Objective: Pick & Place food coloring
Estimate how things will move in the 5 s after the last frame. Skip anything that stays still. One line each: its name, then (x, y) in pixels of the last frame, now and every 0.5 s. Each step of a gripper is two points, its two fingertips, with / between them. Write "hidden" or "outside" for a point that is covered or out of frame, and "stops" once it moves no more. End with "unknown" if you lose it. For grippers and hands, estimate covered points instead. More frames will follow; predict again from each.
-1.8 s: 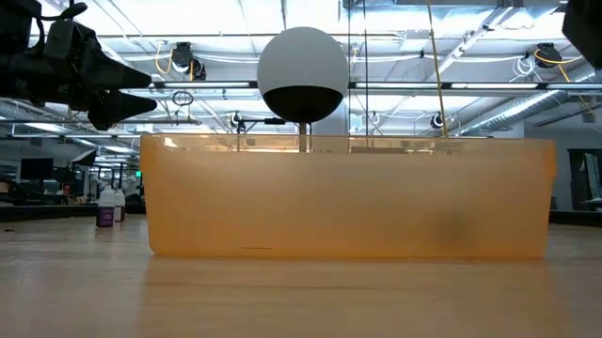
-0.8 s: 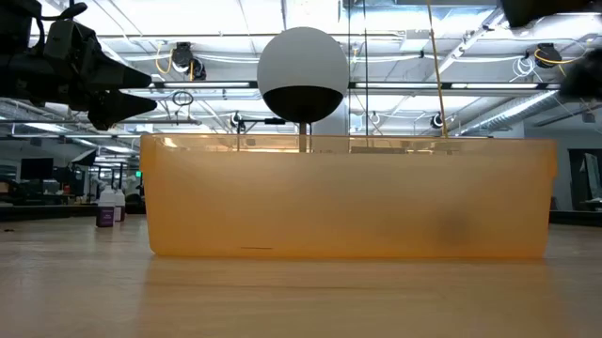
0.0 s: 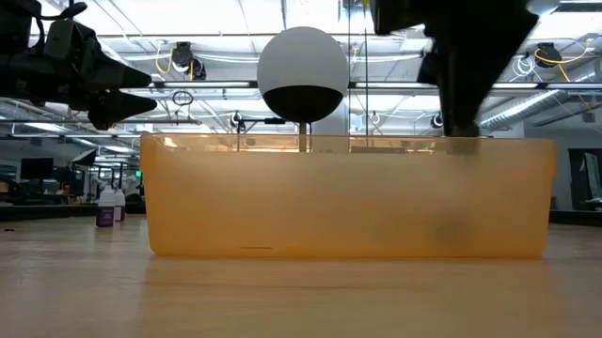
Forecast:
small dark food coloring bottle: (462, 150) (505, 199) (509, 220) stops
robot's right gripper: (454, 133)/(451, 137) (491, 202)/(487, 204) (505, 187)/(495, 194) (431, 83)/(433, 88) (380, 46)/(385, 52) (433, 132)/(446, 132) (449, 173)/(463, 170) (441, 195)/(455, 193) (423, 179)/(429, 179) (360, 25)/(362, 36) (371, 93)/(369, 97)

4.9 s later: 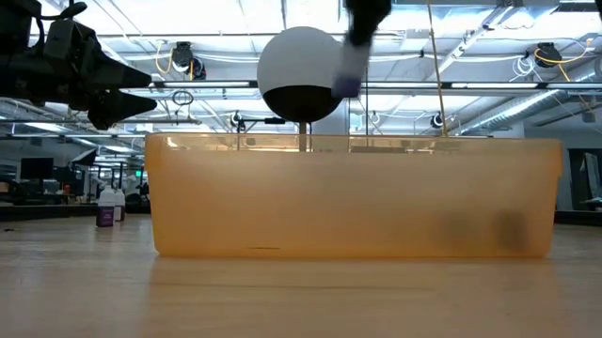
purple food coloring bottle: (354, 58) (352, 135) (354, 175) (355, 178) stops
robot's right gripper: (362, 61)/(361, 66) (364, 144)/(361, 147) (359, 176)/(357, 178) (356, 177)/(358, 181) (346, 99)/(351, 114) (386, 90)/(399, 93) (402, 141)/(416, 142) (406, 153)/(417, 154) (410, 182)/(422, 182) (407, 197)/(418, 196) (408, 197)/(419, 196)

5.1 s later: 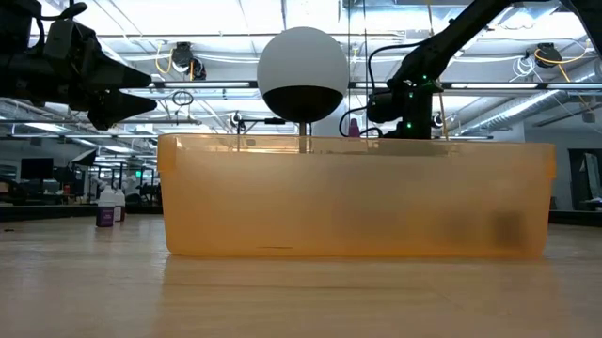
large black food coloring bottle: hidden hidden hidden hidden hidden hidden (389, 41) (409, 102) (429, 166) (432, 175) (432, 175)
robot's right gripper: (408, 197)/(419, 196) (411, 197)/(418, 197) (399, 180)/(404, 180) (442, 132)/(446, 136) (450, 44)/(440, 62) outside outside (405, 118)/(394, 126) (431, 172)/(418, 173) (442, 164)/(421, 170) outside

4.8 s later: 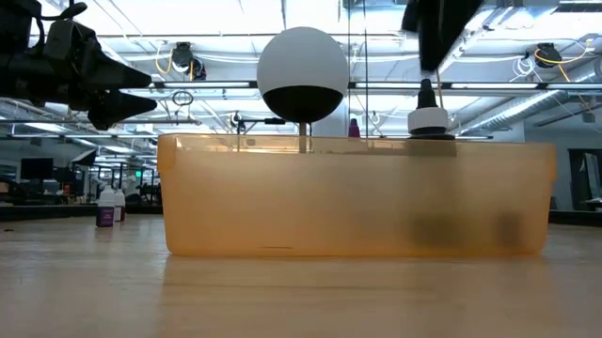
robot's right gripper: (445, 41)/(429, 69) outside outside/(508, 4) outside/(501, 7) outside outside/(479, 22) (466, 55)/(459, 71) (477, 51)/(466, 67) (470, 83)/(460, 96) (470, 93)/(460, 106) (470, 94)/(460, 106)

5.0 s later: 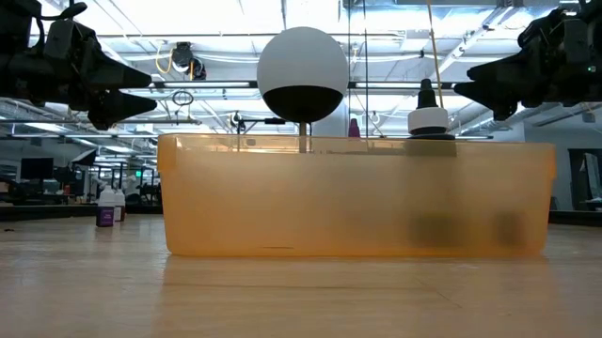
small orange food coloring bottle: hidden hidden hidden hidden hidden hidden hidden hidden hidden (279, 105) (299, 139)
robot's left gripper: (161, 103)/(156, 81) (161, 97)/(158, 72) (157, 132)/(165, 107) (196, 121)/(204, 110) (249, 173)/(247, 174) (245, 213)/(242, 217) (246, 217)/(244, 224) (246, 220)/(245, 222) (243, 213)/(242, 214) (299, 96)/(298, 94) (304, 173)/(301, 170)

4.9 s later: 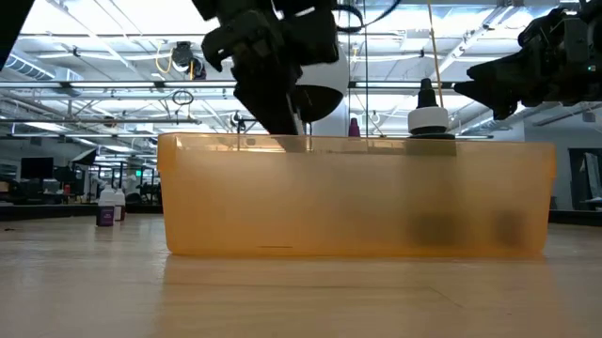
robot's left gripper: (308, 156)/(304, 154) (295, 217)/(292, 217) (296, 218)/(293, 218) (301, 202)/(297, 201) (273, 123)/(272, 125) (249, 162)/(252, 161) (237, 196)/(241, 199) (234, 205)/(239, 209) (239, 204)/(244, 208) (236, 208)/(241, 212) (234, 218)/(238, 224)

